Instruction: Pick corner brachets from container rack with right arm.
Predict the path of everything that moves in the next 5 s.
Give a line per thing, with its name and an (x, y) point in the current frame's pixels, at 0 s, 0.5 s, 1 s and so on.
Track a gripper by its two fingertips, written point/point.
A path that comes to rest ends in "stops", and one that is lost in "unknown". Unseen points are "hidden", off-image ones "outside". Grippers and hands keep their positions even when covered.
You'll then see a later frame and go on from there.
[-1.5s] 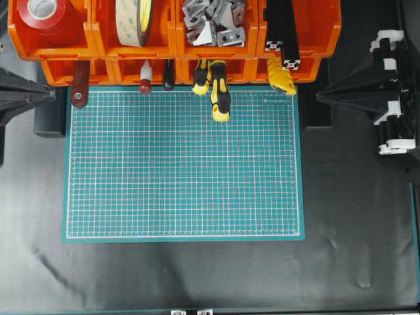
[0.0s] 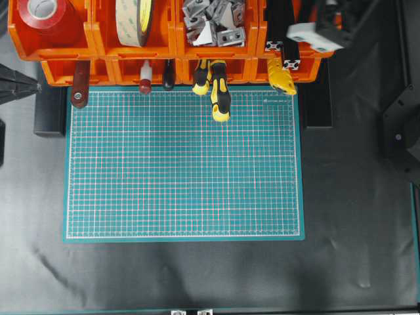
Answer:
grey metal corner bracket: (222, 14) (222, 14) hidden hidden hidden hidden hidden hidden hidden (247, 55) (255, 99)
robot's left gripper: (27, 73)/(27, 79) (28, 75)/(27, 81) (28, 80)/(28, 86) (28, 79)/(28, 85) (28, 81)/(28, 87) (28, 81)/(27, 87) (27, 81)/(26, 87) (22, 80)/(21, 86) (20, 79)/(20, 85) (18, 77)/(18, 83) (8, 76)/(8, 82)
robot's right gripper: outside (214, 18)/outside (209, 19)/outside (206, 19)/outside (213, 25)/outside (212, 15)/outside (213, 10)/outside (219, 8)/outside (221, 2)/outside (243, 25)/outside (266, 125)/(267, 98)

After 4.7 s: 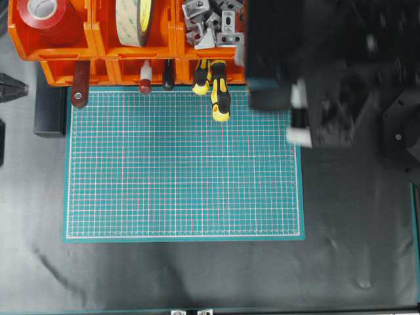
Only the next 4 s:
grey metal corner bracket: (247, 55) (259, 126) (249, 148) (227, 171) hidden hidden hidden (203, 161) (203, 161)
robot's left gripper: (13, 76)/(13, 82) (8, 76)/(7, 81) (3, 74)/(2, 80) (3, 76)/(2, 82) (3, 77)/(2, 82) (3, 77)/(2, 82) (3, 78)/(2, 84) outside outside
robot's right gripper: (253, 67)/(255, 36) (260, 145)/(261, 120) (252, 164)/(252, 142) (225, 191)/(224, 172) (201, 202)/(200, 184) (198, 192)/(198, 174) (198, 204)/(198, 162) (211, 200)/(210, 154) (223, 197)/(221, 149)

